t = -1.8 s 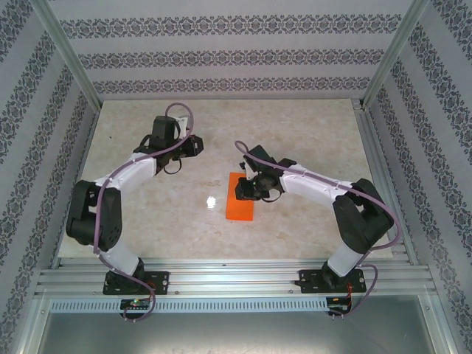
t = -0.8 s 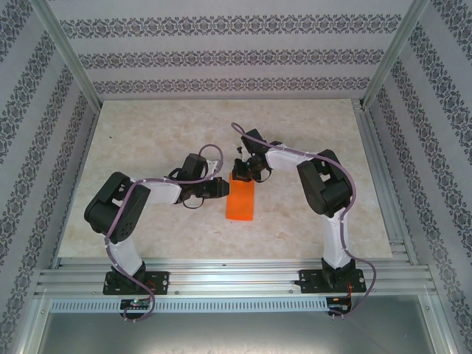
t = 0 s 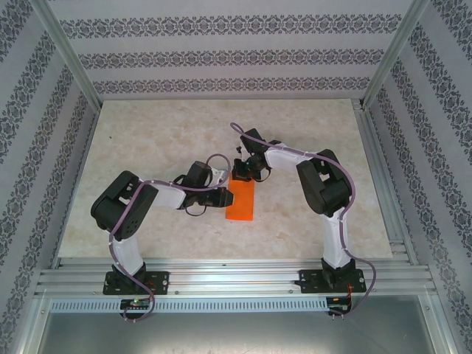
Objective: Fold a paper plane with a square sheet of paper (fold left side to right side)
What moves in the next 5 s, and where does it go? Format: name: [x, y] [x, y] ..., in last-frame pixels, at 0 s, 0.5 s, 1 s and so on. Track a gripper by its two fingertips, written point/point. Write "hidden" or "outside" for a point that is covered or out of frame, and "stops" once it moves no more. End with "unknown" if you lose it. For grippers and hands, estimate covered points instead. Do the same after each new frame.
robot's left gripper: [233, 202]/[234, 202] [232, 210]/[233, 210] [231, 219]/[232, 219] [221, 213]/[229, 216] [225, 205]/[235, 216] [230, 210]/[237, 225] [233, 213]/[236, 221] [234, 218]/[235, 219] [233, 215]/[234, 216] [234, 215]/[235, 216] [236, 212]/[238, 216]
robot's right gripper: [234, 180]/[234, 180] [235, 180]/[235, 180] [235, 180]/[235, 180] [234, 179]/[237, 179] [270, 172]/[278, 175] [292, 188]/[301, 193] [293, 188]/[301, 193] [290, 189]/[297, 193] [269, 192]/[273, 194] [257, 193]/[262, 196] [251, 196]/[256, 200]

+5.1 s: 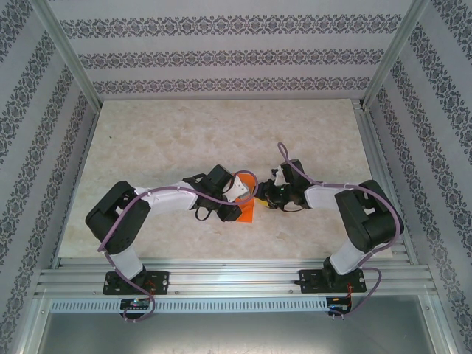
robot's left gripper: [236, 212]/[239, 215] [235, 211]/[237, 214] [234, 214]/[234, 214] [234, 214]/[234, 214] [233, 211]/[237, 217] [235, 211]/[241, 219] [238, 215]/[245, 226] [239, 214]/[243, 220] [242, 216]/[242, 216] [237, 209]/[237, 209] [233, 208]/[233, 208]
robot's right gripper: [251, 196]/[256, 200] [250, 198]/[257, 206] [249, 197]/[256, 206] [246, 199]/[251, 206] [245, 198]/[248, 203] [244, 198]/[247, 202] [244, 197]/[246, 200] [244, 197]/[246, 201] [245, 200]/[248, 203] [256, 194]/[260, 197] [251, 216]/[252, 216]

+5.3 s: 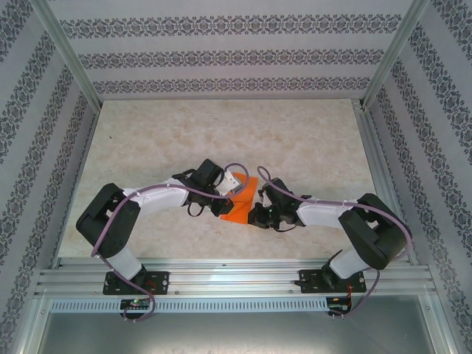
orange paper sheet: [240, 198] [240, 198] [239, 197] [239, 196] [240, 194] [240, 193] [242, 158] [242, 182] [240, 185] [233, 185] [225, 186]
robot's left gripper: [232, 209]/[232, 209] [231, 208]/[231, 208] [231, 206]/[231, 206] [229, 203]/[229, 203] [229, 202]/[229, 202] [230, 199]/[230, 199] [231, 161]/[231, 161] [229, 187]/[229, 187] [228, 189]/[228, 189] [220, 179]/[220, 179] [220, 194]/[220, 194]
robot's right gripper: [248, 223]/[248, 223] [244, 218]/[245, 218] [243, 220]/[244, 220] [242, 220]/[242, 220] [242, 220]/[243, 220] [266, 188]/[272, 192] [275, 194]/[281, 198] [275, 196]/[282, 200] [272, 197]/[278, 202] [272, 197]/[278, 201] [265, 199]/[270, 203]

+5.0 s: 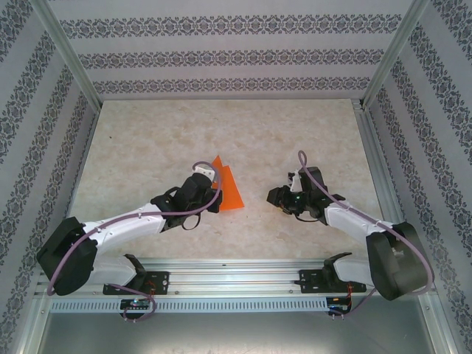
orange paper sheet: [225, 186] [223, 189] [222, 192] stops
robot's left gripper: [220, 194]/[220, 194] [220, 204]/[220, 204] [220, 205]/[220, 205] [216, 204]/[216, 204] [213, 204]/[213, 204] stops
robot's right gripper: [266, 199]/[271, 203] [241, 203]/[242, 204] [231, 210]/[232, 210] [233, 213]/[233, 213] [232, 213]/[232, 213] [232, 213]/[232, 213] [232, 213]/[232, 213] [232, 213]/[232, 213] [232, 213]/[232, 214] [232, 206]/[232, 206] [222, 197]/[222, 197]

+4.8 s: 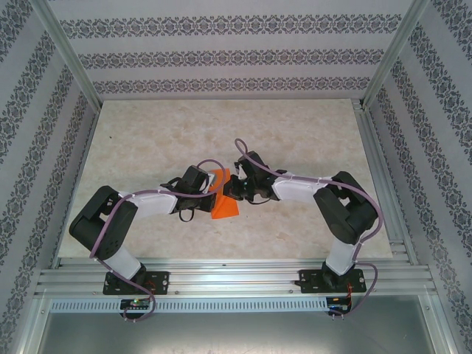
robot's right gripper: [223, 194]/[223, 195] [221, 199]/[221, 199] [219, 201]/[220, 201] [220, 202]/[220, 202] [220, 203]/[220, 203] [220, 203]/[220, 203] [220, 203]/[220, 203] [224, 196]/[224, 196] [224, 199]/[225, 199] [229, 194]/[229, 194] [244, 183]/[244, 183]

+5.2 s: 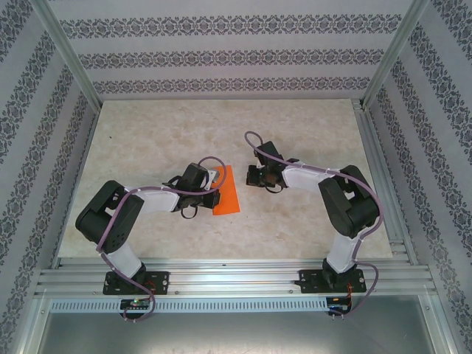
robot's left gripper: [218, 199]/[218, 199] [217, 199]/[217, 199] [213, 197]/[213, 197] [222, 207]/[222, 207] [220, 209]/[220, 209] [218, 213]/[218, 213] [208, 221]/[208, 221] [222, 207]/[222, 207] [221, 208]/[221, 208] [217, 211]/[217, 211] [207, 222]/[207, 222]
robot's right gripper: [249, 180]/[249, 180] [227, 193]/[227, 193] stops

